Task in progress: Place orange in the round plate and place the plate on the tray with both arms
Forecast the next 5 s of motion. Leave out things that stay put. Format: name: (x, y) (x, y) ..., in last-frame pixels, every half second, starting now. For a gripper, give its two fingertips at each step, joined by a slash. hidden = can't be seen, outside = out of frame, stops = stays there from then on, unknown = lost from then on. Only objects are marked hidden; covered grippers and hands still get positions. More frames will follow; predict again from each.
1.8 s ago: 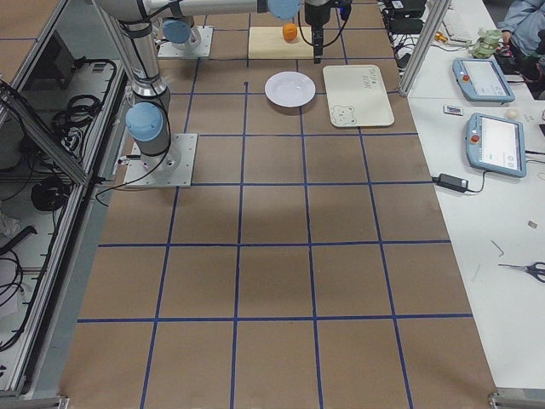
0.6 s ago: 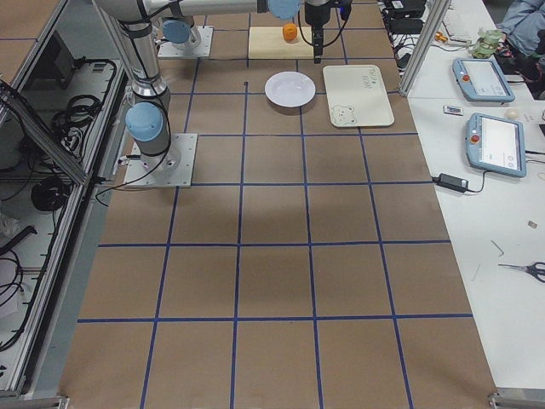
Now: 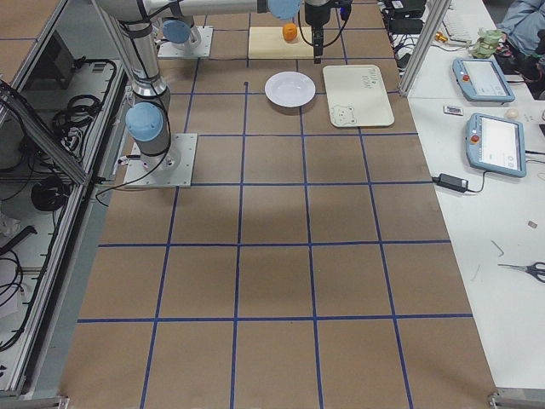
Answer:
robot's left gripper: outside outside outside outside outside outside/(309, 9) (301, 12)/(307, 22) (296, 22)/(302, 32) (292, 22)/(299, 32) (291, 23)/(297, 31) (296, 17)/(303, 25)

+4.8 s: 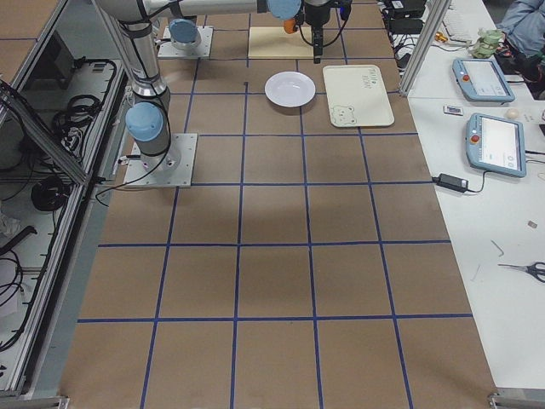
orange: (290, 25) (292, 40) (293, 56) (293, 69) (291, 79) (289, 90) (288, 91) (286, 92) hidden hidden hidden
robot's left gripper: (293, 17)/(299, 25) (299, 31)/(308, 39) (295, 52)/(304, 60) (291, 66)/(300, 73) (296, 60)/(306, 69) (307, 36)/(314, 45) (313, 3)/(320, 11) outside outside outside outside
robot's right gripper: (318, 45)/(318, 62) (318, 45)/(318, 62) (318, 45)/(318, 62) (318, 47)/(318, 64) (319, 46)/(319, 64) (318, 45)/(317, 63) (317, 57)/(316, 77) (312, 76)/(309, 95) (308, 84)/(305, 103) (306, 87)/(303, 106) (301, 92)/(298, 110)

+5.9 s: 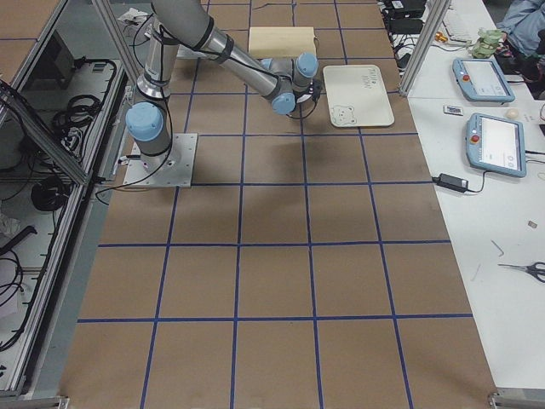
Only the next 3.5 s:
white round plate: (290, 89) (297, 84) (305, 79) hidden hidden hidden hidden (358, 88)
robot's right gripper: (293, 93)/(291, 104) (294, 93)/(293, 96) (306, 86)/(306, 88) (332, 78)/(332, 79) (356, 87)/(356, 89) (359, 91)/(358, 94) (366, 81)/(362, 99) (355, 68)/(354, 86)

